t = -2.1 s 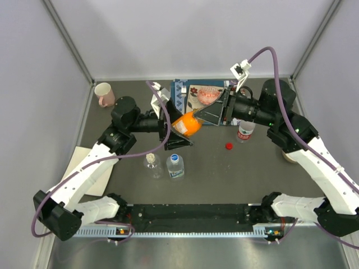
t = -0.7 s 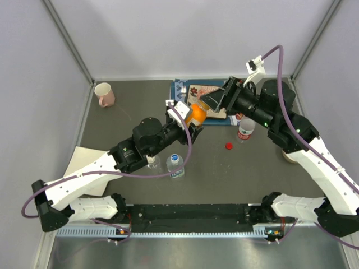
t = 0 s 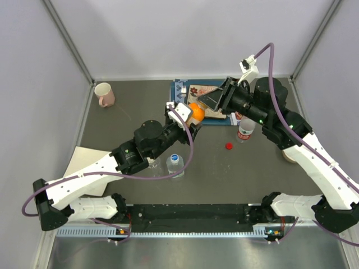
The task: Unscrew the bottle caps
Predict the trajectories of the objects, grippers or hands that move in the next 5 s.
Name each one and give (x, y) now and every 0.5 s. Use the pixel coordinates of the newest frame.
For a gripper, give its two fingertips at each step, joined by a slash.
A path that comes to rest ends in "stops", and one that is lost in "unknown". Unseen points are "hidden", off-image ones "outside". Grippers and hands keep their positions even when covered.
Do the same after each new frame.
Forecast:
orange juice bottle: (196, 112) (192, 117) (193, 127) (195, 138) (196, 128) (199, 119) (203, 113) (199, 112) (197, 112) (195, 117) (194, 129)
orange bottle cap: (201, 102) (199, 105) (202, 117) (207, 130) (206, 120) (207, 110) (209, 103) (203, 102) (201, 102) (200, 106) (202, 119)
robot's left gripper: (188, 113)/(201, 124) (192, 118)/(202, 130) (204, 138)/(201, 150) (202, 150)/(192, 161) (204, 138)/(200, 152) (204, 128)/(208, 143) (196, 115)/(209, 128) (190, 113)/(205, 124) (189, 112)/(204, 123) (189, 115)/(203, 126) (202, 132)/(204, 149)
robot's right gripper: (200, 98)/(205, 98) (197, 103)/(201, 101) (199, 119)/(200, 111) (203, 136)/(202, 126) (205, 137)/(205, 117) (209, 109)/(221, 92) (205, 94)/(219, 91) (198, 97)/(211, 97) (198, 100)/(206, 99) (197, 103)/(202, 102) (198, 123)/(199, 114)

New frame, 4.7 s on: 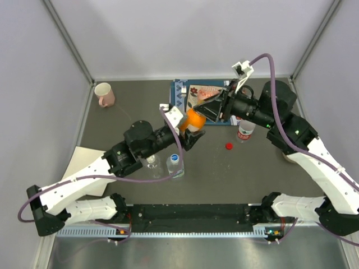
orange juice bottle: (194, 119) (194, 134) (196, 143) (192, 128) (182, 118) (168, 117) (163, 120) (162, 121) (162, 122) (169, 121) (178, 123)
orange bottle cap: (199, 108) (204, 124) (210, 135) (221, 132) (228, 130) hidden hidden hidden (207, 154) stops
robot's left gripper: (194, 118)/(205, 131) (203, 141)/(200, 156) (203, 150)/(195, 164) (203, 142)/(198, 155) (183, 115)/(190, 128) (172, 119)/(181, 132) (166, 121)/(176, 134) (165, 122)/(175, 134) (166, 122)/(175, 134) (175, 123)/(183, 135) (189, 130)/(195, 142)
robot's right gripper: (195, 107)/(200, 103) (198, 130)/(197, 120) (205, 142)/(203, 131) (221, 150)/(220, 138) (219, 142)/(225, 139) (215, 164)/(221, 163) (210, 157)/(216, 156) (204, 154)/(214, 153) (201, 148)/(214, 145) (212, 95)/(231, 94) (196, 115)/(205, 108)

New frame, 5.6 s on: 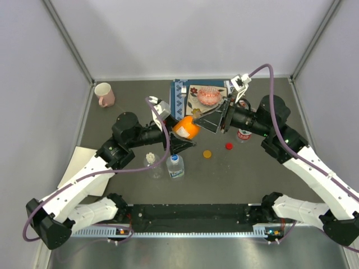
orange juice bottle: (187, 126) (190, 125) (195, 127) (201, 128) (207, 130) stops
robot's left gripper: (192, 130)/(197, 143) (187, 121)/(196, 138) (142, 119)/(161, 131) (142, 128)/(161, 140) (143, 132)/(161, 143) (143, 132)/(161, 143) (144, 133)/(161, 143) (143, 133)/(161, 143) (135, 126)/(157, 129) (131, 127)/(153, 127) (130, 130)/(151, 129)
robot's right gripper: (194, 119)/(198, 116) (196, 119)/(200, 117) (215, 100)/(223, 99) (211, 117)/(218, 116) (206, 123)/(213, 122) (205, 123)/(213, 122) (204, 126)/(216, 124) (198, 119)/(213, 116) (180, 138)/(192, 127) (169, 160)/(180, 148) (170, 160)/(178, 153)

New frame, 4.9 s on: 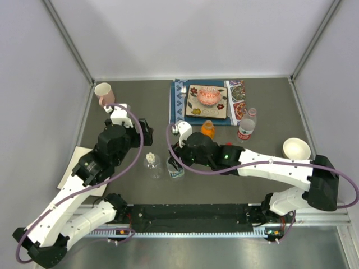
clear water bottle with blue cap: (176, 167) (184, 163) (190, 149) (189, 136) (183, 134) (184, 134) (188, 133) (188, 128) (187, 127) (187, 127) (189, 133)
robot's left gripper: (130, 129)/(151, 129) (130, 130)/(152, 130) (156, 116)/(173, 125) (187, 117)/(190, 134) (189, 125)/(190, 144) (196, 134)/(197, 149) (193, 128)/(198, 143) (188, 121)/(199, 135) (187, 120)/(199, 134) (187, 121)/(199, 135) (191, 125)/(201, 140)
robot's right gripper: (170, 160)/(179, 152) (176, 157)/(180, 153) (208, 123)/(214, 121) (206, 117)/(209, 116) (200, 115)/(202, 113) (198, 115)/(200, 114) (202, 110)/(209, 106) (199, 105)/(207, 104) (197, 106)/(204, 106) (197, 104)/(199, 104) (197, 109)/(200, 108)

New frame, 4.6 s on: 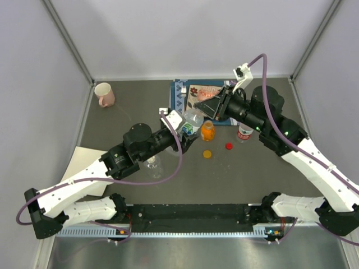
clear water bottle with blue cap: (187, 127) (190, 135) (191, 152) (189, 158) (196, 145) (201, 139) (194, 128) (193, 127) (194, 129) (196, 137) (196, 151)
robot's left gripper: (187, 121)/(199, 135) (195, 128)/(202, 144) (204, 146)/(196, 162) (201, 157)/(189, 170) (206, 142)/(200, 157) (205, 130)/(212, 147) (191, 119)/(205, 133) (188, 118)/(203, 131) (190, 120)/(204, 134) (200, 127)/(206, 144) (208, 146)/(200, 162)
robot's right gripper: (197, 104)/(199, 104) (199, 112)/(201, 110) (203, 132)/(203, 127) (206, 149)/(204, 142) (207, 146)/(207, 125) (209, 110)/(220, 100) (203, 104)/(215, 102) (201, 104)/(208, 104) (203, 106)/(207, 106) (203, 113)/(206, 110) (205, 135)/(204, 129)

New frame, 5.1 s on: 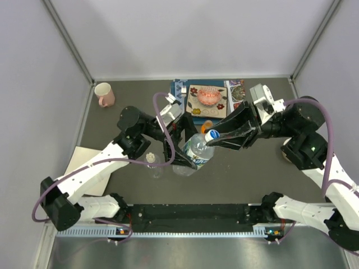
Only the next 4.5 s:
clear water bottle with blue cap: (196, 154) (199, 148) (202, 142) (200, 130) (197, 126) (193, 125) (193, 126) (191, 129) (192, 142) (192, 155)
robot's left gripper: (208, 150)/(198, 166) (206, 158)/(192, 171) (213, 138)/(208, 153) (202, 124)/(210, 139) (190, 117)/(203, 130) (188, 116)/(202, 129) (188, 117)/(202, 129) (194, 122)/(204, 137) (206, 143)/(201, 160) (205, 157)/(192, 171)
robot's right gripper: (205, 141)/(203, 133) (206, 151)/(202, 143) (208, 142)/(208, 119) (219, 102)/(232, 94) (208, 99)/(222, 98) (201, 101)/(213, 100) (203, 101)/(206, 101) (200, 106)/(203, 104) (201, 128)/(201, 122) (209, 146)/(206, 140)

